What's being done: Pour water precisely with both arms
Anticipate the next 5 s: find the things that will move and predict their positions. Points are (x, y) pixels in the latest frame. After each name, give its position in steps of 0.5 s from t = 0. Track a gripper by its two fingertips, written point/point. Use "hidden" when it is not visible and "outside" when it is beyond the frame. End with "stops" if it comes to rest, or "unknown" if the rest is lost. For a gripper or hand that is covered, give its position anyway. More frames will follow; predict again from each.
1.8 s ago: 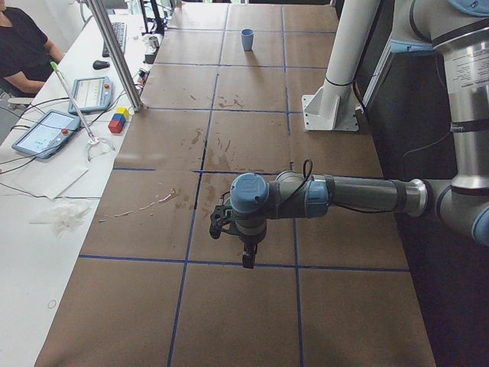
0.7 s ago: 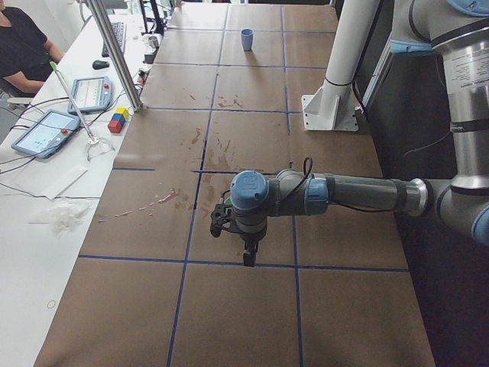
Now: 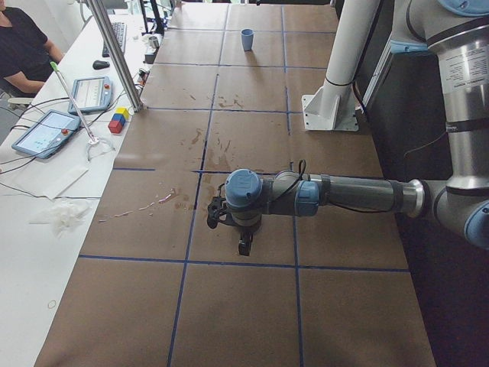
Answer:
light green bowl: hidden hidden hidden (238, 211) (238, 211) (238, 211) hidden hidden hidden (246, 106) (247, 106)
robot's left gripper: (247, 249)/(252, 222) (235, 243)/(240, 219) (233, 235)/(236, 213) (235, 235)/(238, 214) (236, 234)/(238, 216) (237, 227)/(238, 222) (236, 206)/(236, 205) (236, 169)/(236, 168) (247, 134)/(247, 133) (248, 116)/(248, 116) (248, 113)/(248, 113)

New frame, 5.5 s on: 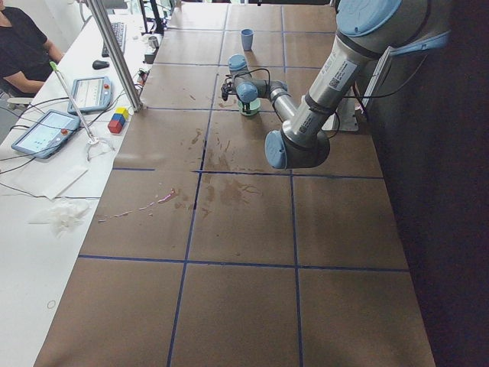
robot's left gripper: (250, 113)/(250, 113) (249, 115)/(249, 108) (248, 115)/(248, 101) (249, 118)/(248, 103) (248, 119)/(248, 104) (249, 122)/(248, 106) (247, 124)/(246, 108) (245, 124)/(244, 107) stops
robot's right gripper: (260, 5)/(254, 0) (260, 7)/(255, 2) (258, 14)/(255, 10) (260, 21)/(257, 17) (261, 31)/(259, 26) (263, 37)/(260, 31) (263, 41)/(261, 33) (261, 41)/(259, 33) (259, 41)/(258, 33) stops

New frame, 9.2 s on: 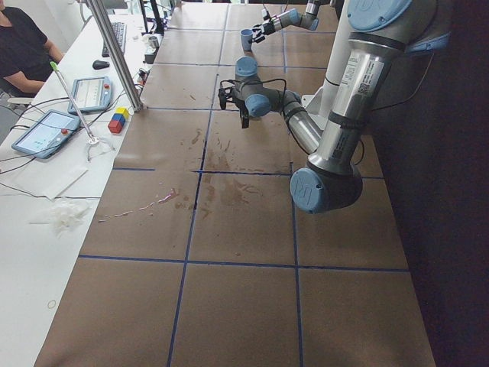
blue cup: (247, 40) (247, 40) (247, 40) (246, 40) (245, 40) (242, 39) (240, 42) (241, 51) (241, 61) (242, 68) (243, 72)
robot's right gripper: (249, 41)/(248, 33) (249, 41)/(247, 33) (248, 42)/(246, 34) (246, 42)/(245, 34) (245, 43)/(243, 35) (241, 43)/(239, 35) (239, 45)/(237, 35) (238, 56)/(235, 46) (241, 69)/(239, 58) (243, 77)/(240, 65) (244, 80)/(241, 67)

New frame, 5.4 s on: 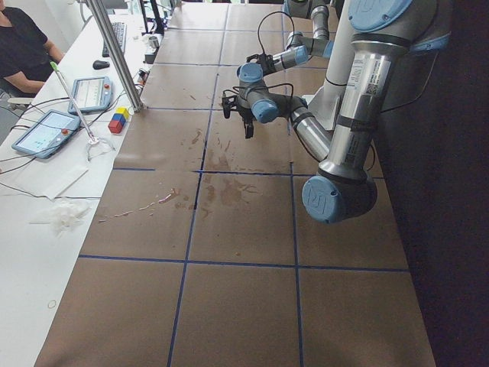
blue cup: (244, 76) (244, 78) (244, 80) (244, 81) (245, 82) (245, 81) (246, 81) (246, 79) (247, 73) (246, 63) (244, 50)
robot's right gripper: (245, 82)/(241, 68) (245, 83)/(241, 68) (245, 84)/(240, 70) (245, 85)/(240, 72) (246, 85)/(241, 72) (246, 85)/(241, 72) (246, 84)/(241, 72) (247, 87)/(242, 72) (248, 84)/(244, 70) (247, 70)/(245, 59) (243, 55)/(243, 46)

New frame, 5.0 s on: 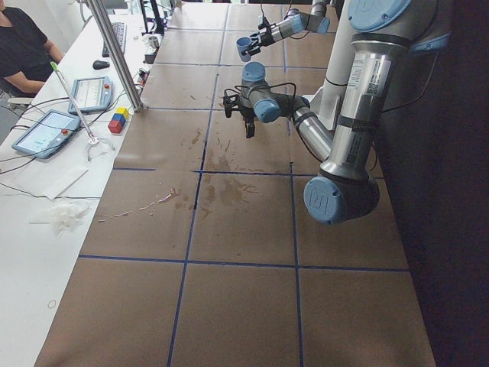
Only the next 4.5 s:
blue cup: (244, 49) (244, 40) (244, 37) (245, 34) (245, 35) (245, 35) stops
robot's right gripper: (242, 54)/(243, 45) (242, 44)/(243, 36) (242, 39)/(244, 34) (243, 36)/(245, 30) (243, 37)/(245, 31) (244, 38)/(245, 31) stops

